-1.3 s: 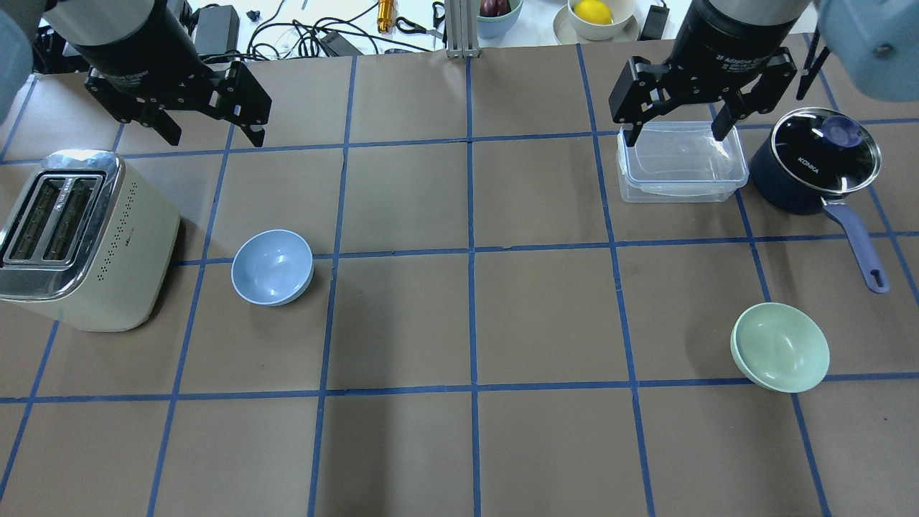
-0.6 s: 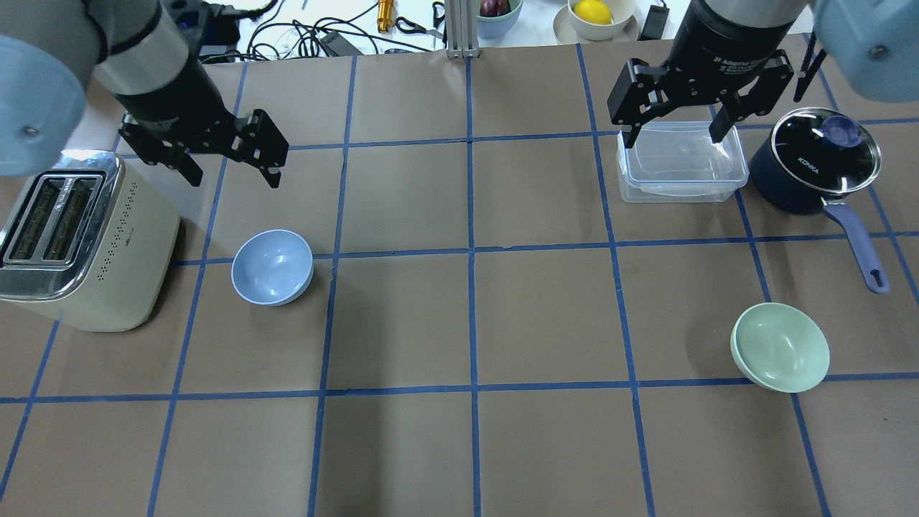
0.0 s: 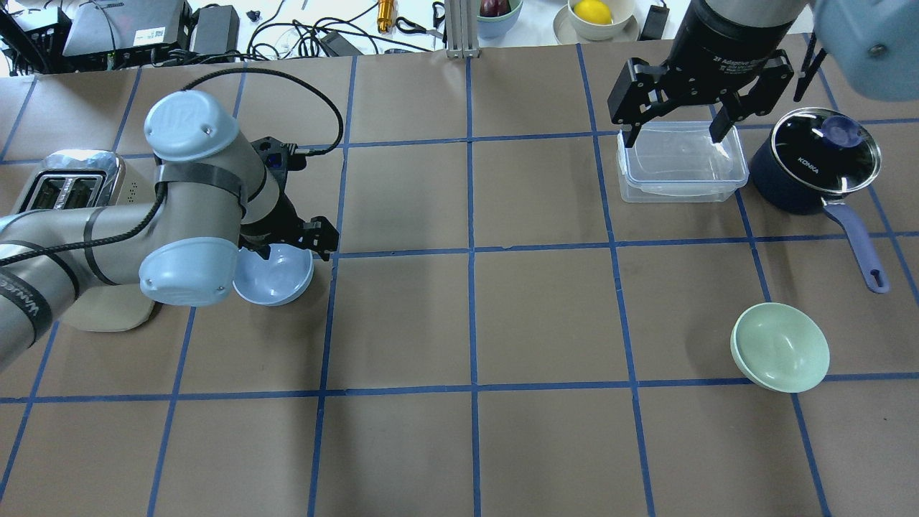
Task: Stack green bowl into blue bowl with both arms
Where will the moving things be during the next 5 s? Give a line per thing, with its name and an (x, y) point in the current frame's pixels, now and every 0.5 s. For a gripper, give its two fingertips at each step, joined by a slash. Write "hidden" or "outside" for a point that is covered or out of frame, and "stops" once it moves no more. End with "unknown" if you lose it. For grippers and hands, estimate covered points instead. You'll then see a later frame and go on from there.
blue bowl: (273, 267) (273, 267) (271, 267) (325, 256) (405, 257) (445, 258) (451, 259) stops
green bowl: (780, 346) (780, 346) (780, 346) (780, 346) (780, 346) (780, 346) (780, 346) (780, 346) (780, 346) (774, 344) (760, 327)
robot's left gripper: (271, 252)/(325, 253) (281, 269)/(327, 271) (304, 270)/(313, 271) (358, 252)/(362, 252) (463, 250)/(466, 250) (483, 253)/(493, 252) (426, 213)/(477, 207) (303, 174)/(364, 171) (245, 156)/(312, 159) (216, 142)/(288, 146) (206, 138)/(279, 142)
robot's right gripper: (629, 140)/(709, 137) (629, 141)/(709, 138) (629, 142)/(709, 138) (630, 143)/(710, 139) (633, 144)/(713, 141) (648, 144)/(728, 140) (715, 170)/(788, 168) (782, 264)/(849, 270) (769, 321)/(825, 326) (778, 340)/(818, 340) (795, 338)/(802, 338)

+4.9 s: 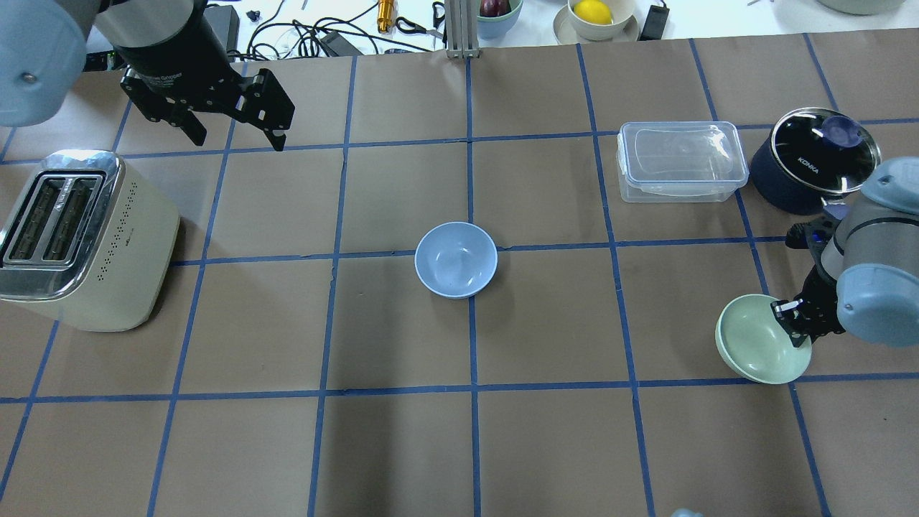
green bowl: (762, 339) (752, 293) (670, 230) (529, 208) (480, 224) (462, 246) (457, 253) stops
robot's left gripper: (206, 141)/(279, 145) (203, 131)/(276, 135) (202, 120)/(275, 124) (204, 124)/(277, 129) (203, 125)/(276, 129) (197, 120)/(271, 125) (191, 122)/(266, 128) (188, 122)/(264, 128) (194, 129)/(269, 133) (193, 135)/(269, 138) (188, 142)/(264, 141)
robot's right gripper: (794, 340)/(802, 340) (792, 303)/(796, 303) (708, 235)/(711, 235) (568, 220)/(570, 221) (502, 233)/(504, 234) (487, 240)/(495, 242) (478, 219)/(520, 231) (528, 156)/(577, 166) (604, 122)/(664, 123) (638, 161)/(701, 159) (632, 167)/(708, 165)

